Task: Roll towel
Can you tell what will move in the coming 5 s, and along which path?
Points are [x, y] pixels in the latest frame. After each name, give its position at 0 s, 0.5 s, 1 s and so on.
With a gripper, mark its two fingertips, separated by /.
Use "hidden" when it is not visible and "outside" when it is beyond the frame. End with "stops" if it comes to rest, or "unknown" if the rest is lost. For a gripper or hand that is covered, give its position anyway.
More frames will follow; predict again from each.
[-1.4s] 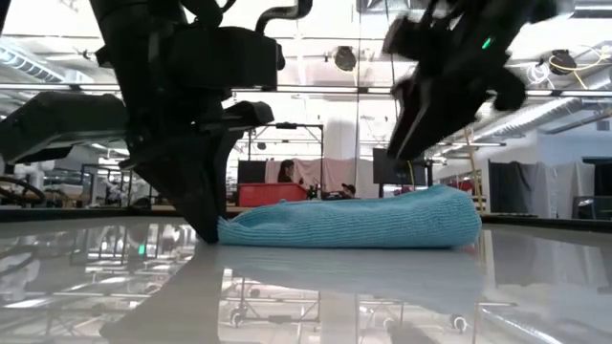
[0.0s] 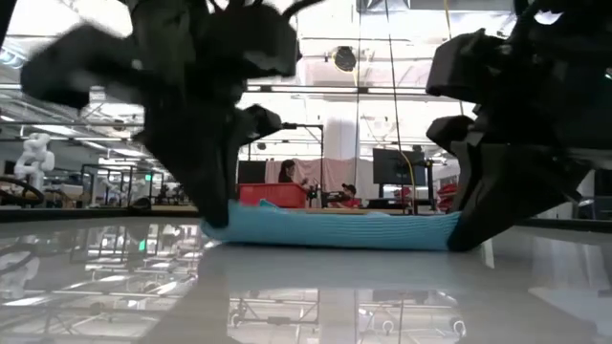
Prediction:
blue towel: [335, 229] [347, 221] [360, 213] [369, 213] [374, 217] [380, 222] [381, 222] [381, 222] [378, 223] [373, 225] [367, 226]
robot's left gripper: [226, 224]/[225, 224] [238, 183]/[238, 183] [217, 196]/[217, 196] [234, 210]/[234, 209] [237, 239]/[237, 238] [240, 245]/[240, 244] [241, 246]/[241, 245] [242, 246]/[242, 245] [246, 244]/[246, 243] [250, 243]/[249, 242] [258, 202]/[257, 201]
robot's right gripper: [457, 264]/[456, 263] [493, 232]/[493, 232] [495, 212]/[495, 212] [502, 223]/[502, 223] [522, 266]/[522, 267] [540, 253]/[529, 256] [571, 111]/[525, 121] [534, 127]/[487, 124] [486, 212]/[449, 197] [478, 257]/[454, 242] [491, 263]/[466, 252]

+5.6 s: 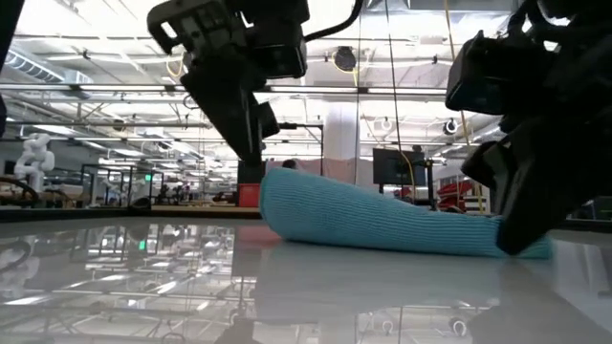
blue towel: [393, 221] [408, 223] [414, 226] [423, 232] [432, 228] [441, 219] [434, 208] [425, 217] [412, 220] [399, 223] [392, 224]
robot's left gripper: [257, 164]/[247, 153] [275, 152]/[244, 152] [300, 132]/[265, 133] [299, 211]/[270, 221] [312, 240]/[289, 247] [280, 185]/[277, 183] [252, 222]/[250, 219] [223, 241]/[222, 238] [221, 247]/[220, 245] [220, 255]/[220, 253] [217, 257]/[216, 255]
robot's right gripper: [513, 269]/[511, 268] [542, 276]/[541, 276] [542, 277]/[541, 277] [541, 277]/[540, 277] [543, 277]/[542, 277] [589, 249]/[587, 250] [601, 203]/[601, 205] outside outside outside/[547, 152] [593, 211]/[517, 194]

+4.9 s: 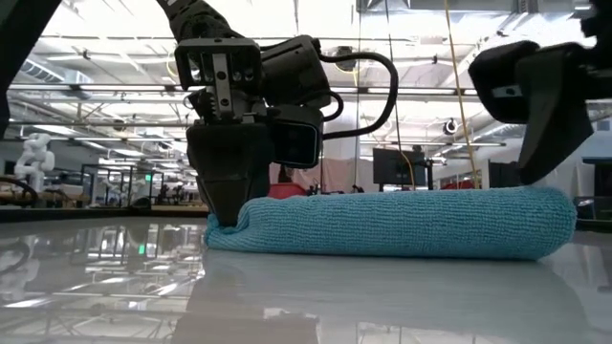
blue towel: [393, 224] [387, 224] [388, 224] [366, 224] [347, 226] [331, 227] [330, 223] [335, 223] [346, 226] [351, 225] [349, 215]
robot's left gripper: [217, 257]/[217, 255] [216, 258]/[215, 256] [217, 258]/[217, 256] [212, 260]/[212, 258] [190, 268]/[189, 264] [196, 232]/[192, 220] [209, 204]/[184, 183] [250, 149]/[197, 153] [232, 231]/[184, 249] [242, 237]/[233, 239] [214, 214]/[212, 210]
robot's right gripper: outside/[528, 183] [558, 216]/[495, 200] [588, 178]/[503, 167] [552, 246]/[483, 221] [486, 241]/[442, 220] [459, 267]/[446, 261] [468, 271]/[466, 270] [473, 275]/[471, 274] [471, 273]/[469, 273] [475, 273]/[473, 273] [472, 226]/[471, 227]

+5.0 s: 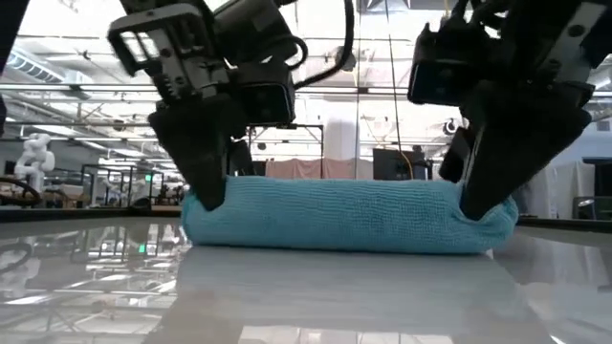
blue towel: [349, 215] [342, 214] [331, 212] [328, 216] [322, 220] [315, 222] stops
robot's left gripper: [214, 214]/[212, 210] [223, 210]/[223, 206] [210, 243]/[210, 239] [222, 240]/[223, 236] [218, 236]/[218, 232] [239, 200]/[234, 171] [263, 134]/[241, 115] [252, 164]/[209, 165] [228, 237]/[186, 249] [227, 234]/[224, 233] [228, 204]/[227, 200]
robot's right gripper: [472, 226]/[471, 227] [466, 227]/[458, 238] [523, 164]/[476, 161] [484, 198]/[442, 177] [432, 235]/[407, 216] [428, 249]/[416, 242] [424, 252]/[423, 252] [421, 252]/[419, 251] [418, 250]/[416, 250] [428, 237]/[427, 237] [433, 224]/[433, 225]

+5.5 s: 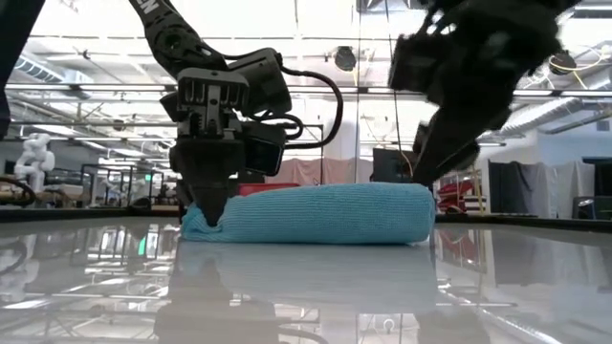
blue towel: [311, 214] [308, 215] [305, 217] [302, 218] [297, 217] [293, 217] [291, 209] [290, 205] [292, 212] stops
robot's left gripper: [205, 239]/[205, 235] [211, 235]/[212, 230] [215, 232]/[215, 228] [214, 231]/[215, 227] [214, 230]/[215, 225] [214, 230]/[215, 225] [214, 203]/[212, 179] [231, 144]/[219, 135] [236, 121]/[218, 120] [231, 170]/[185, 180] [210, 211]/[167, 233]
robot's right gripper: [421, 176]/[416, 194] [453, 140]/[424, 142] [435, 192]/[408, 186] [426, 245]/[403, 234] [405, 247]/[389, 237] [390, 243]/[385, 241] [383, 242]/[383, 242] [382, 238]/[382, 238] [379, 227]/[379, 227] [374, 219]/[374, 219] [372, 217]/[372, 217]

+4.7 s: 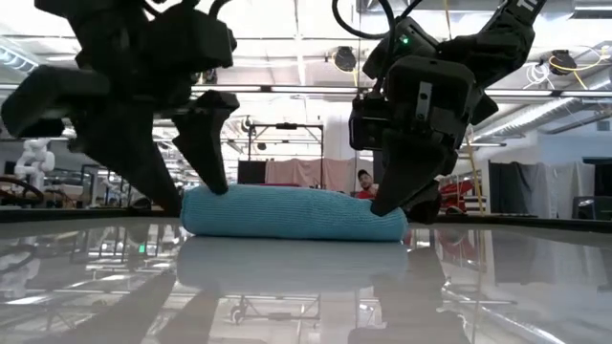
blue towel: [292, 213] [294, 216] [297, 215] [301, 214] [303, 214] [295, 206] [284, 208] [273, 210] [269, 214] [268, 215] [271, 211]
robot's left gripper: [226, 189]/[181, 205] [215, 212]/[182, 233] [233, 186]/[205, 202] [242, 191]/[209, 214] [227, 230]/[209, 236] [203, 200]/[201, 198] [174, 228]/[173, 226] [176, 226]/[175, 223] [180, 223]/[179, 219] [189, 226]/[185, 206] [183, 173]/[173, 138]
robot's right gripper: [373, 218]/[373, 218] [372, 217]/[372, 217] [375, 215]/[375, 216] [374, 214]/[374, 214] [372, 212]/[372, 212] [378, 199]/[378, 199] [359, 142]/[358, 160] [353, 93]/[342, 108] [346, 189]/[342, 192] [354, 229]/[353, 232] [350, 121]/[345, 145]

